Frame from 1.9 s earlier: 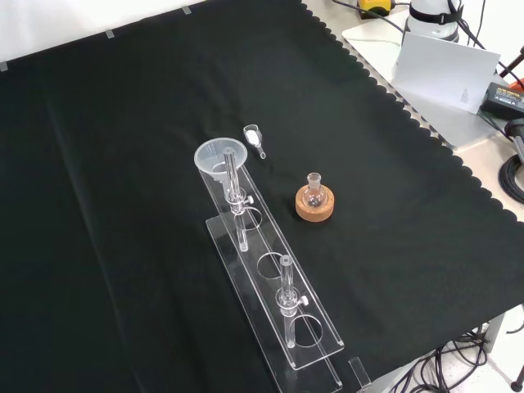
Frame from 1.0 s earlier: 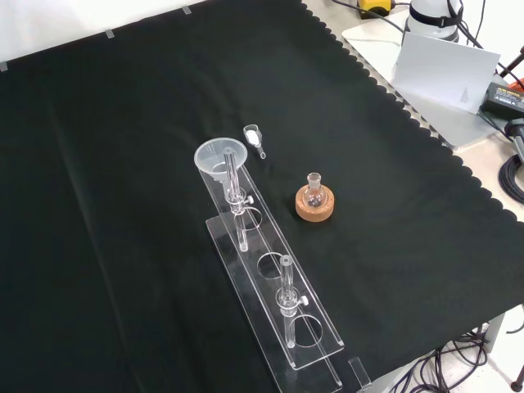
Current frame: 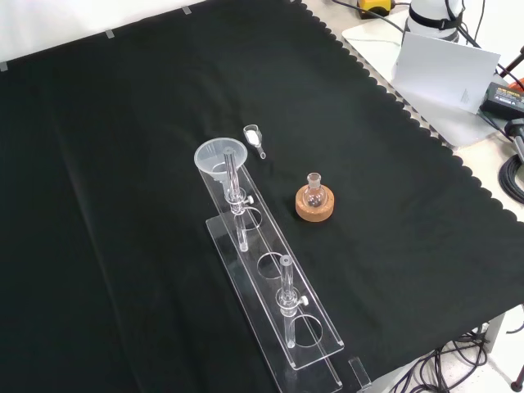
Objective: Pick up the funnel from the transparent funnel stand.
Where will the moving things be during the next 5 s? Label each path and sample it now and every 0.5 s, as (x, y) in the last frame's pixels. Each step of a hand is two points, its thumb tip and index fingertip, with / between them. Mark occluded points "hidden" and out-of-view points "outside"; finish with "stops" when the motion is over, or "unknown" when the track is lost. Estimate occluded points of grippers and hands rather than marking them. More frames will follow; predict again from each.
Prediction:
white five-fingered robot hand: outside (282, 33)/(183, 16) (280, 61)/(180, 50) (282, 84)/(183, 75) (286, 103)/(191, 93) (289, 118)/(195, 107) (278, 135)/(186, 126) (266, 149)/(176, 141) (265, 152)/(177, 145) (270, 151)/(182, 146) (275, 149)/(186, 145)

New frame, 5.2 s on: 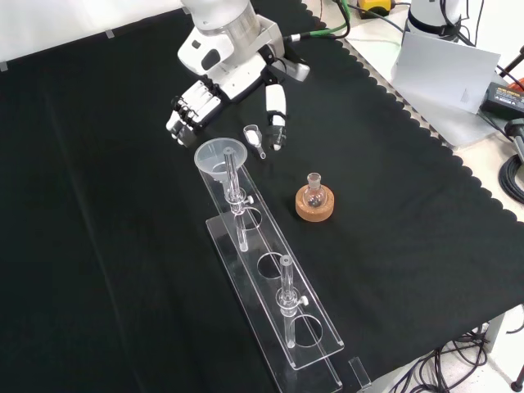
white five-fingered robot hand: (276, 148)/(187, 145) (282, 154)/(193, 153) (268, 154)/(179, 154) (262, 155)/(176, 154) (266, 157)/(179, 157) (272, 158)/(185, 162) (278, 163)/(193, 170) (278, 166)/(192, 173) stops

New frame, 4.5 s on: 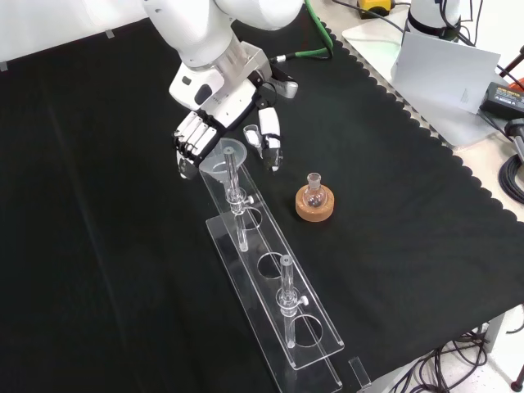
translucent plastic funnel: (221, 160) (223, 160) (224, 160) (224, 160) (225, 159) (229, 155) (233, 152) (235, 151) (237, 146) (236, 141) (235, 129)
clear acrylic funnel stand: (270, 279) (270, 279) (270, 279) (271, 279) (272, 278) (275, 276) (277, 275) stops
clear rod with collar and screw: (237, 199) (237, 199) (237, 199) (237, 198) (238, 198) (245, 195) (250, 194) stops
white five-fingered robot hand: (273, 169)/(189, 177) (275, 167)/(191, 175) (277, 167)/(192, 175) (278, 167)/(194, 176) (278, 168)/(195, 178) (273, 169)/(197, 179) (269, 168)/(199, 179) (267, 167)/(201, 177) (265, 163)/(204, 170) (264, 158)/(206, 164) (262, 147)/(205, 150)

